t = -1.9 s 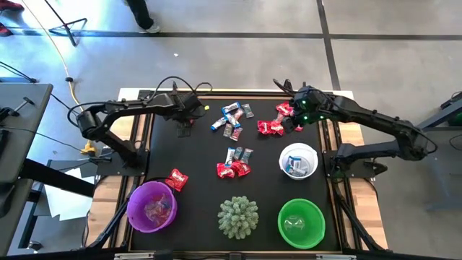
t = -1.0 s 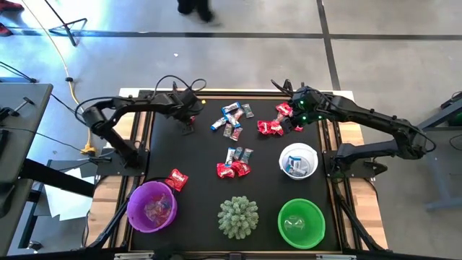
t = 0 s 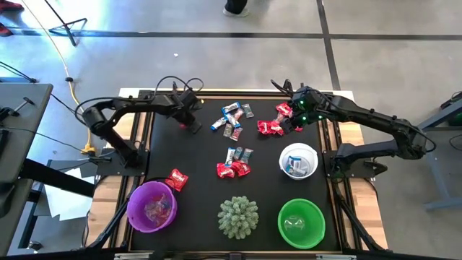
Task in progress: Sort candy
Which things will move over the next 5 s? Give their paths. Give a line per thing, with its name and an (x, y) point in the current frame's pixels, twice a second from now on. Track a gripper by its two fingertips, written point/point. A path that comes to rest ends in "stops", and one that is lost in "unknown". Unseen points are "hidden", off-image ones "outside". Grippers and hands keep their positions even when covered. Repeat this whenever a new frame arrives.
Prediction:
red candy packet: (186, 123) (201, 112) (212, 94) (223, 82) (238, 79) (248, 82) (250, 82) (252, 81) (253, 80) (256, 81) (280, 113)
robot's left gripper: (193, 123)/(193, 123) (203, 112)/(203, 112) (216, 88)/(216, 88) (226, 79)/(226, 79) (242, 75)/(242, 75) (251, 79)/(251, 79) (259, 80)/(259, 80) (261, 84)/(261, 84) (260, 84)/(260, 84) (254, 82)/(255, 85) (234, 89)/(236, 91)
robot's right gripper: (280, 125)/(283, 124) (274, 120)/(277, 118) (262, 95)/(263, 93) (253, 89)/(254, 86) (251, 87)/(252, 85) (251, 87)/(252, 83) (251, 86)/(254, 81) (252, 84)/(254, 81) (252, 84)/(252, 84) (256, 85)/(256, 85) (279, 120)/(279, 120)

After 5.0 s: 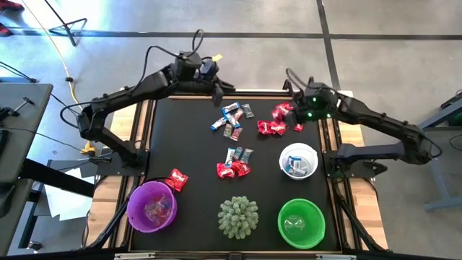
red candy packet: (280, 113) (282, 156) (283, 208) (286, 222) (299, 221) (314, 226) (308, 232) stops
green bowl: (301, 224) (301, 224) (302, 224) (318, 234) stops
robot's left gripper: (234, 89)/(236, 91) (225, 96)/(226, 98) (206, 79)/(208, 82) (204, 80)/(206, 83) (202, 83)/(204, 86) (202, 83)/(204, 86) (202, 85)/(203, 88) (197, 92)/(199, 95) (191, 115)/(192, 118) (184, 138)/(186, 140) (209, 152)/(210, 155)
robot's right gripper: (279, 120)/(279, 120) (284, 161)/(284, 161) (284, 214)/(284, 214) (285, 223)/(285, 223) (297, 224)/(297, 224) (321, 226)/(322, 226) (319, 225)/(325, 224) (284, 192)/(287, 190) (276, 152)/(280, 148) (277, 142)/(280, 138) (284, 134)/(287, 130)

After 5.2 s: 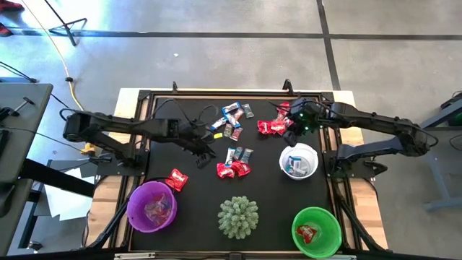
robot's left gripper: (214, 156)/(215, 158) (221, 165)/(221, 168) (224, 170)/(224, 173) (226, 170)/(226, 173) (225, 169)/(226, 172) (225, 170)/(225, 171) (229, 168)/(229, 168) (227, 165)/(227, 165) (226, 170)/(227, 173) (227, 165)/(230, 170) (224, 173)/(226, 178)

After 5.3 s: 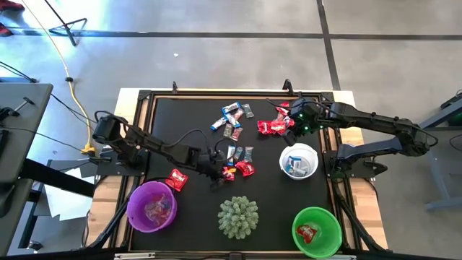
red candy packet: (226, 173) (226, 173) (226, 174) (232, 171) (239, 167) (239, 167) (239, 166) (238, 167) (237, 159) (239, 156) (242, 147)
robot's left gripper: (225, 173)/(226, 178) (224, 171)/(224, 177) (225, 171)/(225, 177) (232, 173)/(233, 180) (230, 174)/(231, 179) (232, 176)/(232, 176) (233, 176)/(233, 176) (236, 172)/(236, 172) (236, 161)/(236, 161) (239, 159)/(239, 159) (243, 154)/(243, 154)
robot's right gripper: (284, 133)/(288, 130) (284, 133)/(288, 130) (284, 133)/(288, 130) (284, 133)/(287, 130) (284, 133)/(287, 130) (284, 133)/(287, 130) (284, 133)/(287, 130) (284, 133)/(287, 130) (283, 132)/(286, 129) (279, 130)/(283, 128) (272, 129)/(276, 127)

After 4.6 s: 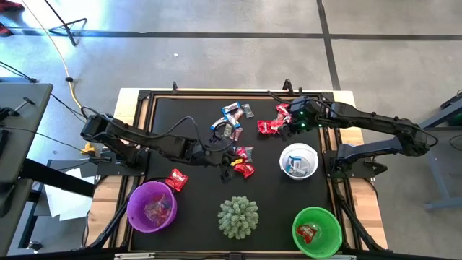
red candy packet: (240, 155) (242, 146) (244, 137) (245, 130) (245, 130) (245, 130) (245, 132) (245, 134) (250, 147) (274, 186) (303, 220)
robot's left gripper: (240, 158)/(240, 158) (243, 154)/(243, 154) (244, 140)/(244, 140) (245, 133)/(245, 133) (245, 133)/(245, 133) (246, 134)/(246, 134) (246, 134)/(246, 134) (245, 138)/(246, 140) (234, 145)/(236, 151) (225, 149)/(226, 155) (223, 135)/(225, 141)
robot's right gripper: (278, 130)/(282, 128) (269, 128)/(272, 126) (257, 130)/(258, 128) (256, 132)/(257, 130) (250, 135)/(252, 131) (245, 133)/(246, 130) (246, 131)/(246, 131) (246, 131)/(246, 131) (250, 146)/(250, 146) (271, 180)/(271, 180) (310, 220)/(310, 220)

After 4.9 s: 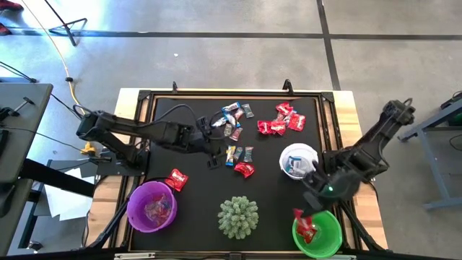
red candy packet: (302, 219) (305, 223) (308, 227) stops
red candy packet: (176, 180) (176, 180) (176, 180) (176, 180) (176, 180) (178, 179) (184, 176) (190, 168) stops
robot's left gripper: (223, 139)/(225, 145) (220, 123)/(223, 128) (216, 139)/(218, 145) (193, 165)/(194, 170) (179, 173)/(180, 178) (179, 176)/(180, 181) (185, 168)/(188, 172) (189, 163)/(190, 163) (195, 163)/(195, 164) (189, 168)/(191, 172) (192, 158)/(195, 165)
robot's right gripper: (303, 217)/(303, 217) (325, 223)/(327, 222) (320, 222)/(326, 220) (307, 201)/(311, 198) stops

